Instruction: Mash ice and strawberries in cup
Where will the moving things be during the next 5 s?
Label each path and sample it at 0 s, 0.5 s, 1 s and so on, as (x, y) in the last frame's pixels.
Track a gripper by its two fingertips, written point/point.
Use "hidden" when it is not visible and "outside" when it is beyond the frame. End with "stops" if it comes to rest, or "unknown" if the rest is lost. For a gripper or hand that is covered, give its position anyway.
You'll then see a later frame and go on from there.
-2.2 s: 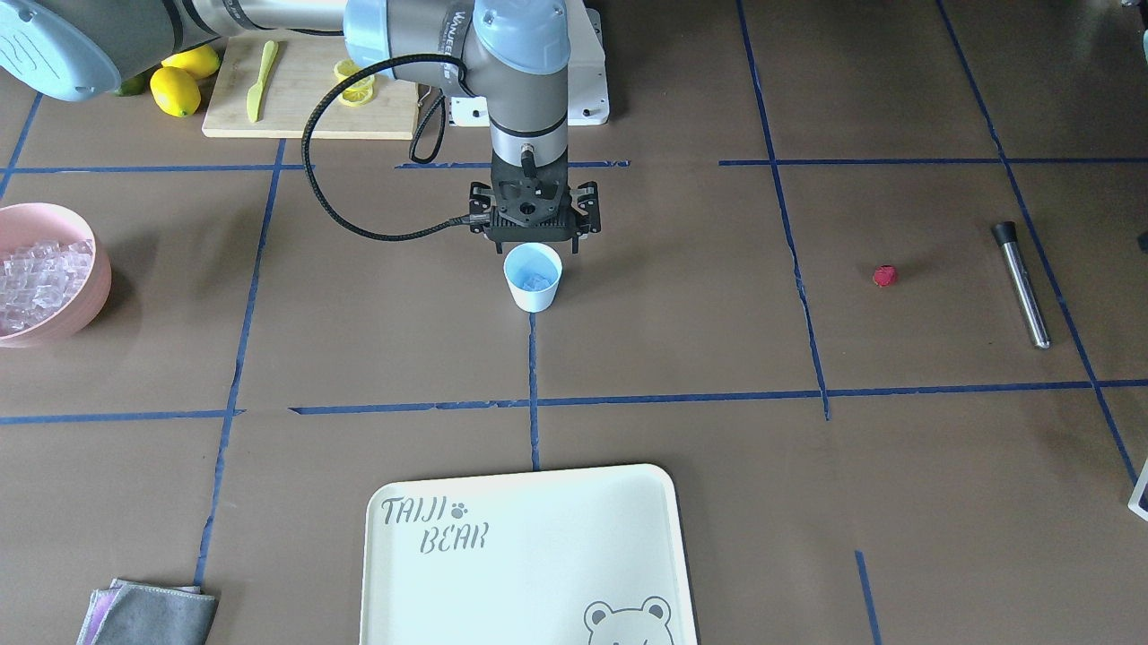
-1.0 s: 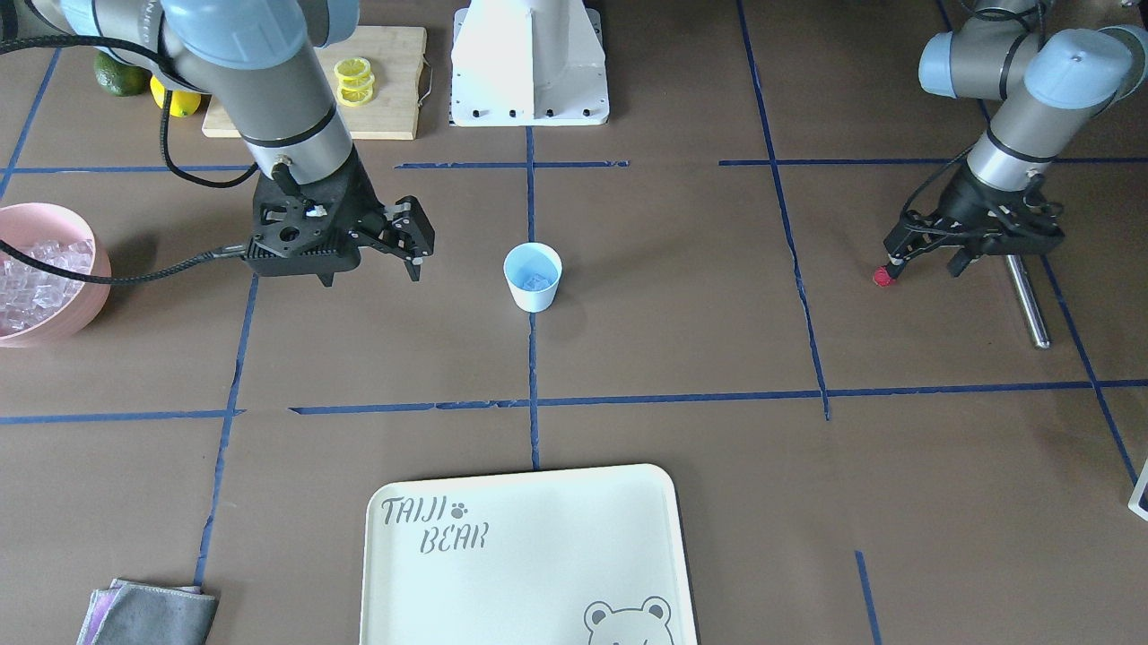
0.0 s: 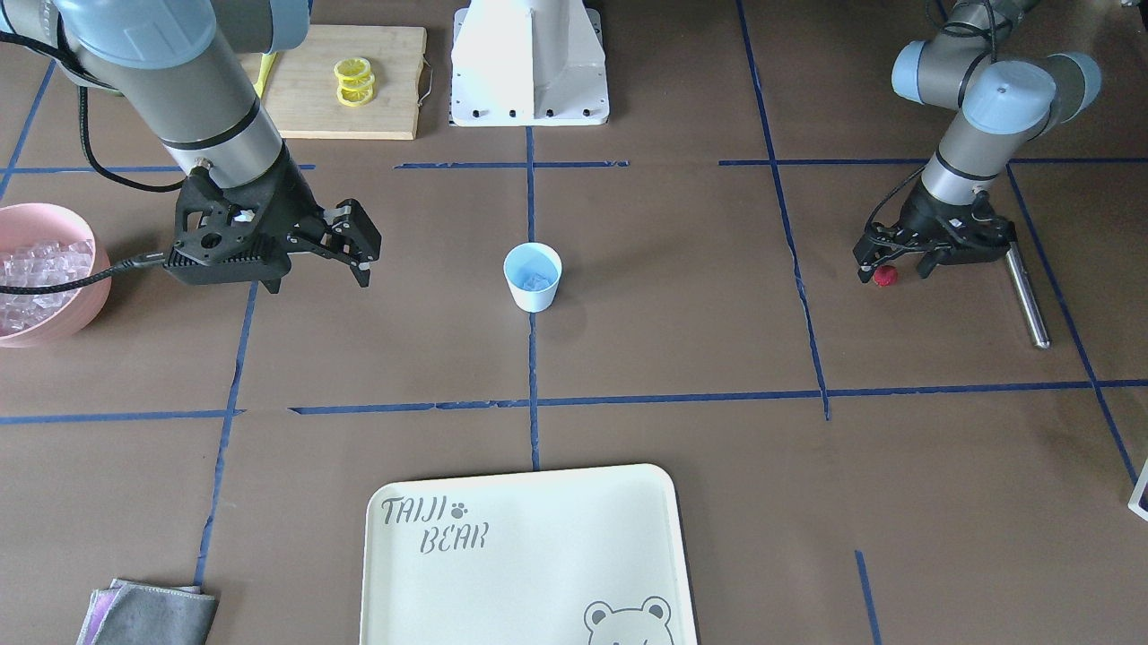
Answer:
red strawberry: (884, 276) (884, 274) (883, 273) (846, 264) (772, 248) (700, 237) (634, 238) (570, 238) (552, 245) (536, 259) (526, 272)
robot's left gripper: (915, 278)/(860, 282) (912, 279)/(861, 283) (898, 283)/(869, 286) (878, 264)/(859, 265) (813, 243)/(791, 245) (689, 248)/(666, 252) (607, 255)/(583, 260) (576, 247)/(553, 252) (558, 252)/(536, 256) (542, 266)/(520, 270) (543, 268)/(518, 272)
robot's right gripper: (362, 284)/(281, 289) (362, 281)/(280, 287) (360, 281)/(278, 286) (282, 281)/(197, 288) (70, 263)/outside outside outside outside stops

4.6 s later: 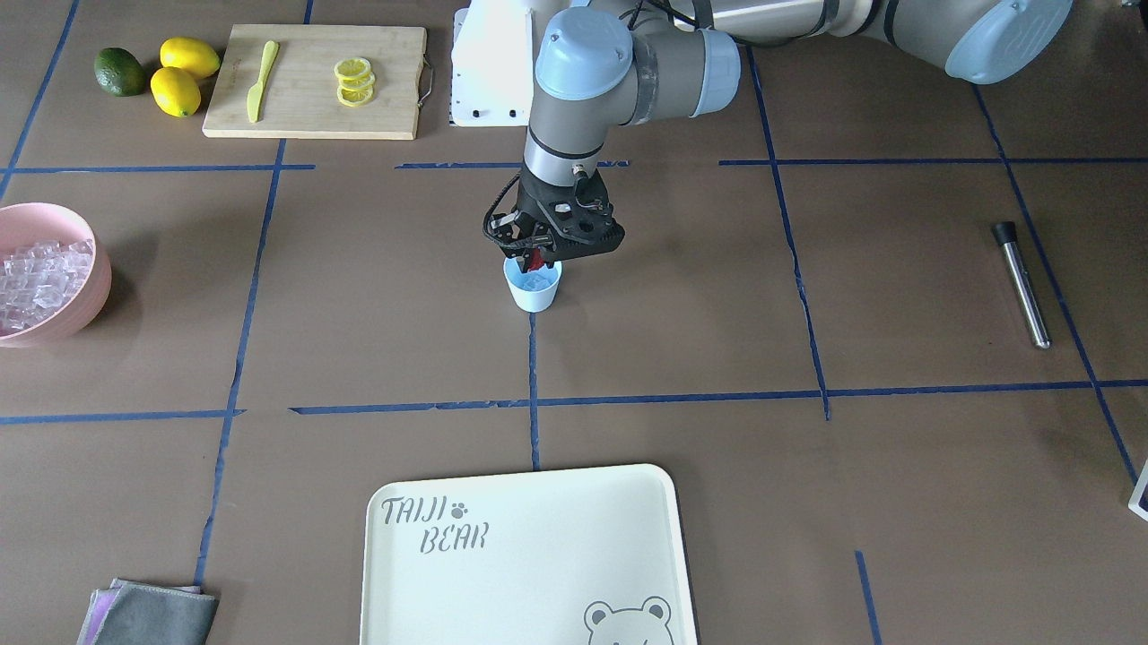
robot's left gripper: (541, 267)/(519, 272) (551, 264)/(510, 270) (564, 249)/(498, 255) (657, 230)/(587, 232) (830, 226)/(755, 223) (991, 205)/(916, 202) (1045, 209)/(975, 207) (1061, 255)/(998, 255) (1066, 287)/(1007, 288) (1065, 306)/(1008, 309) (1064, 311)/(1008, 315)

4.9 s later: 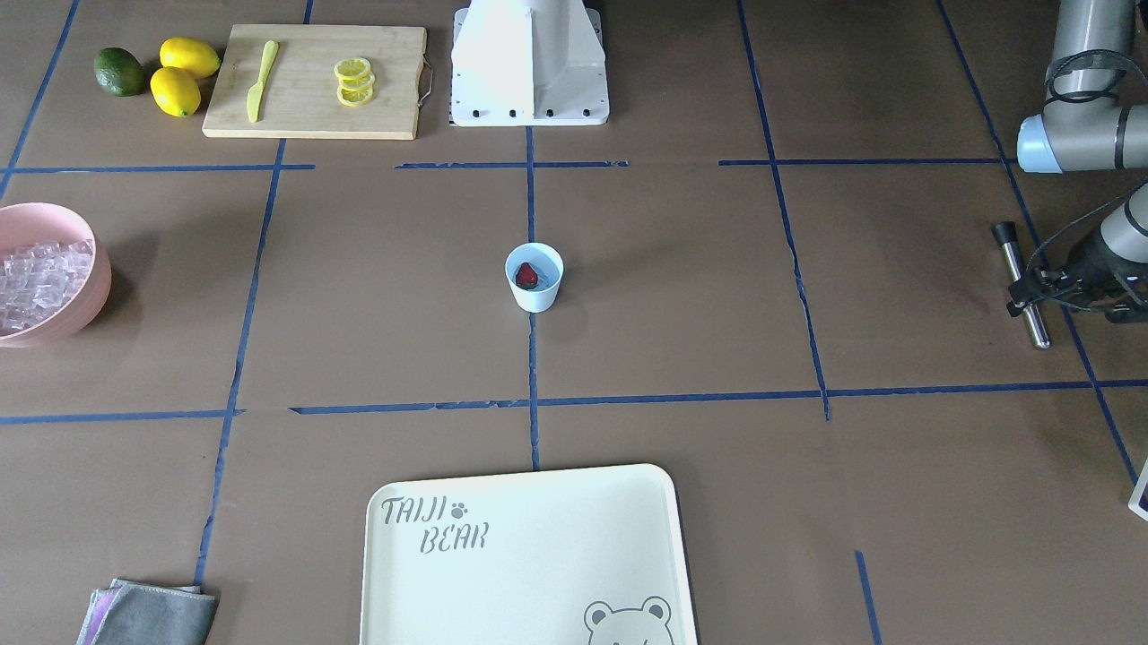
steel muddler with black tip: (1022, 283) (1022, 283) (1022, 283) (1022, 283) (1022, 283) (1012, 276) (1003, 266) (1017, 250) (950, 238) (884, 226) (805, 222)
robot's left gripper: (1065, 311)/(1009, 314) (1063, 311)/(1008, 316) (1061, 311)/(1006, 316) (1061, 311)/(1006, 315) (1060, 312)/(1006, 317) (1034, 320)/(1017, 322) (1014, 306)/(998, 305) (1035, 295)/(1015, 291) (1072, 266)/(1043, 256) (968, 254)/(936, 241) (814, 232)/(786, 215)

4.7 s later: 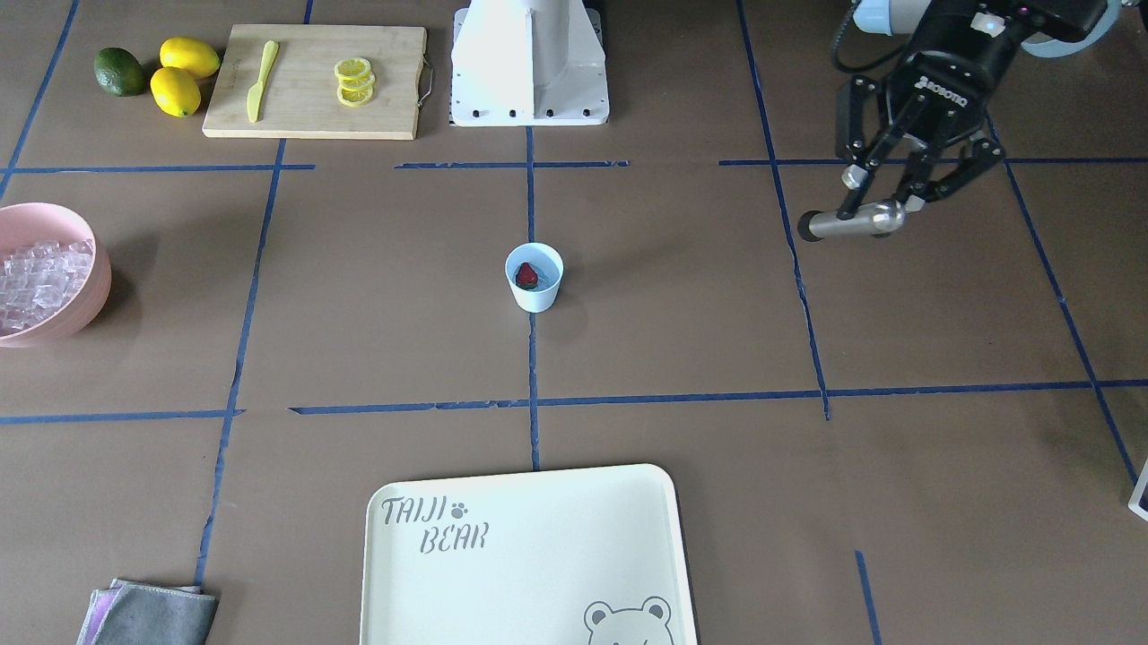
steel muddler with black tip: (852, 220) (762, 224) (672, 228) (612, 229) (585, 228) (557, 228) (547, 236) (544, 246) (541, 251) (537, 242) (534, 232)
robot's left gripper: (878, 243)/(848, 228) (772, 233)/(745, 215) (673, 234)/(647, 220) (602, 234)/(576, 220) (562, 220)/(539, 205) (555, 225)/(534, 211) (548, 232)/(527, 219) (549, 248)/(529, 235) (544, 252)/(524, 240) (542, 250)/(522, 238) (538, 238)/(517, 226)

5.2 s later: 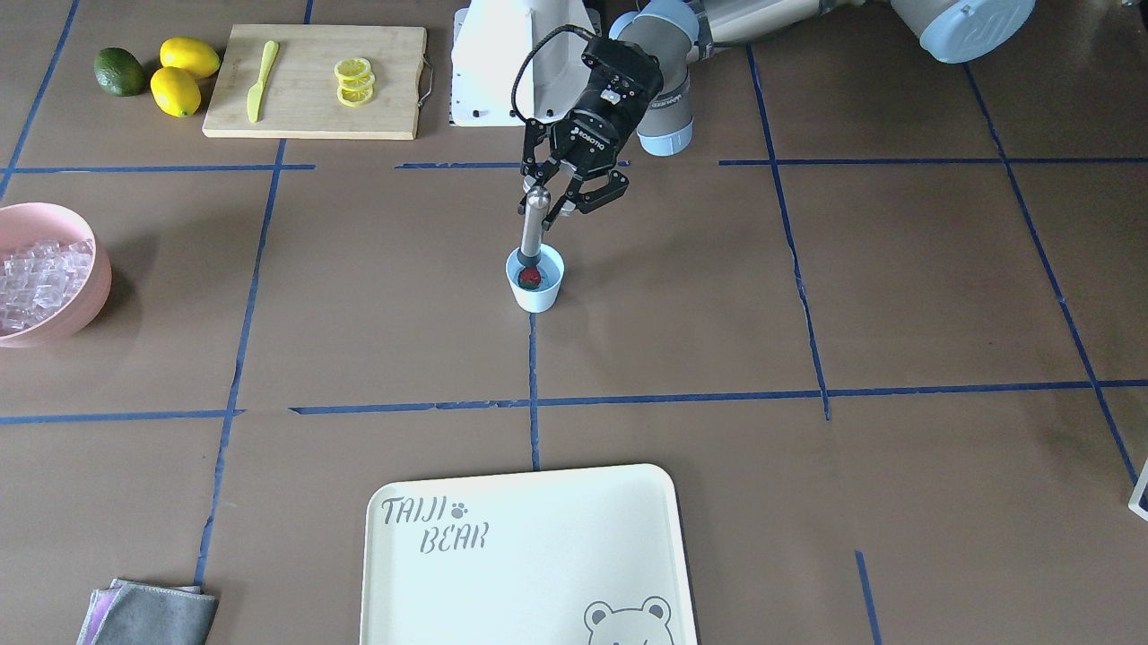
steel muddler with black tip: (533, 229) (567, 218) (606, 211) (746, 277) (860, 306) (927, 273) (965, 264) (990, 266) (1015, 267) stops
robot's left gripper: (537, 230)/(517, 217) (552, 201)/(529, 185) (622, 221)/(597, 202) (765, 338)/(743, 324) (885, 346)/(868, 340) (940, 310)/(926, 309) (999, 293)/(982, 292) (1017, 283)/(999, 282) (1029, 304)/(1011, 304) (1034, 303)/(1016, 303) (1049, 303)/(1020, 304)

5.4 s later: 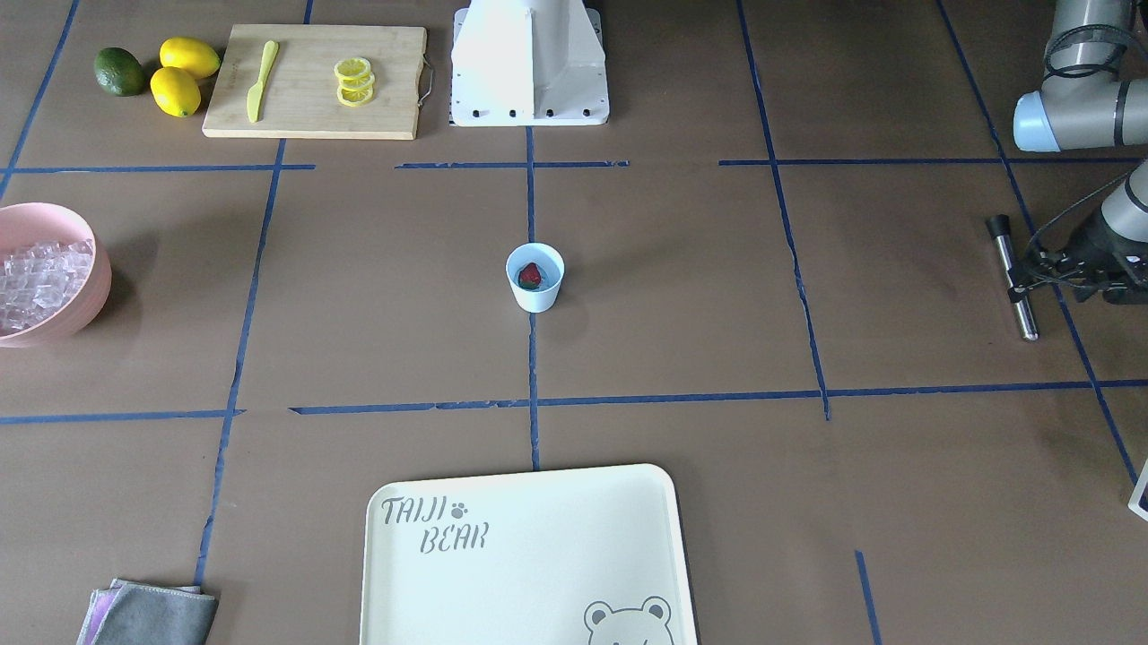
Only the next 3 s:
robot's left gripper: (1072, 300)/(1012, 301) (1145, 282)/(1079, 278) outside outside stops

